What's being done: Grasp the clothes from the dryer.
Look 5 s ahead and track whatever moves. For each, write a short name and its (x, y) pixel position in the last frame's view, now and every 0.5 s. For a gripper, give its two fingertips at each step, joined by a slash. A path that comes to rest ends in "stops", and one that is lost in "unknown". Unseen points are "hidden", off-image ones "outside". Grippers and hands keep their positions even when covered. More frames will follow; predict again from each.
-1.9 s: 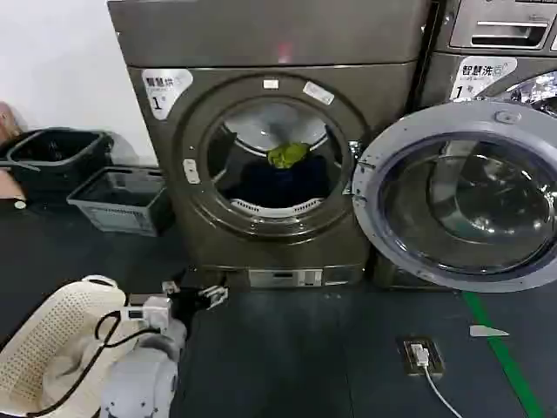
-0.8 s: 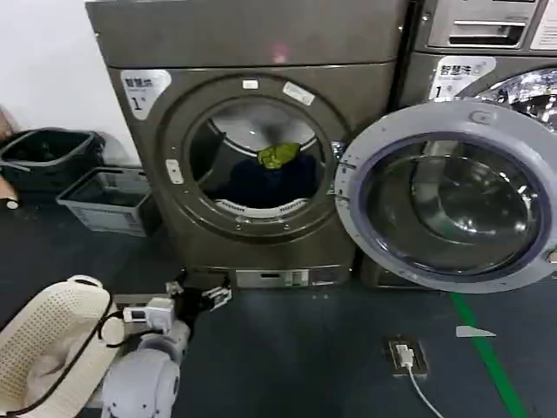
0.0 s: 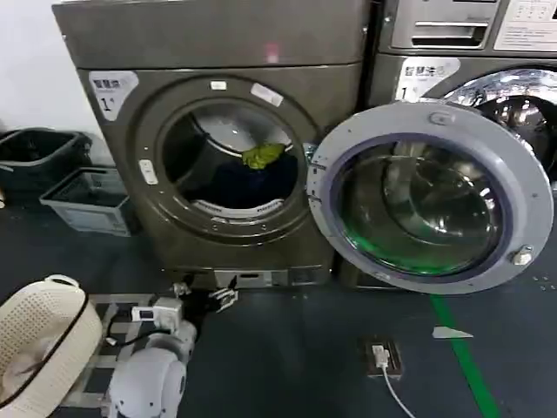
dark navy garment: (250, 185) (246, 185) (243, 188) (242, 196) (240, 204) (238, 213) (236, 223) (234, 234) (228, 247) (225, 262) (223, 271)

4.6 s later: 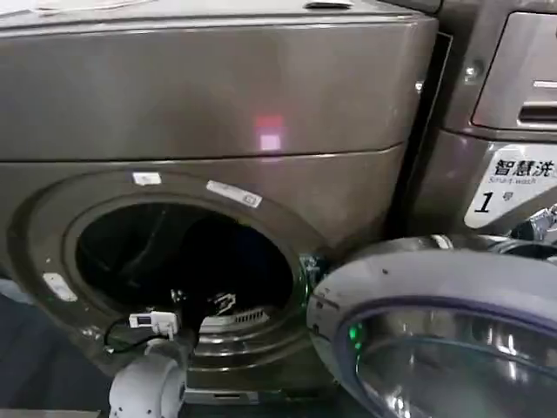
dark navy garment: (225, 266) (223, 273) (221, 280) (220, 284) (220, 284) (220, 284) (220, 284) (221, 284) (222, 285) (226, 285) (228, 285)
robot gripper: (193, 276)/(235, 280) (194, 265)/(235, 269) (195, 253)/(234, 258) (198, 239)/(236, 245) (196, 228)/(233, 237) (184, 239)/(222, 249) (174, 257)/(213, 267) (174, 266)/(214, 275) (178, 271)/(218, 281) (183, 272)/(222, 281) (189, 271)/(227, 279)

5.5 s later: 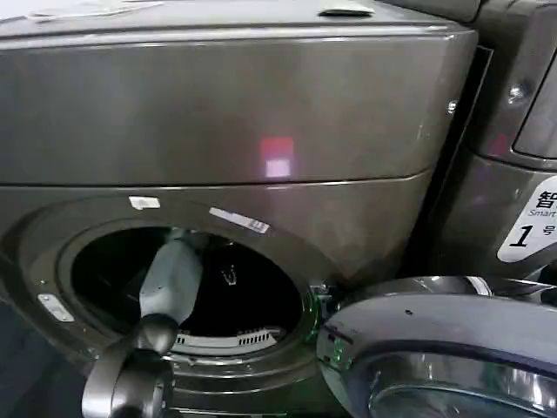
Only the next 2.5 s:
dark navy garment: (229, 285) (229, 285) (228, 283) (225, 280) (222, 277) (219, 274)
robot gripper: (197, 271)/(230, 278) (213, 272)/(225, 275) (215, 268)/(222, 270) (215, 259)/(221, 261) (215, 247)/(220, 250) (214, 236)/(220, 238)

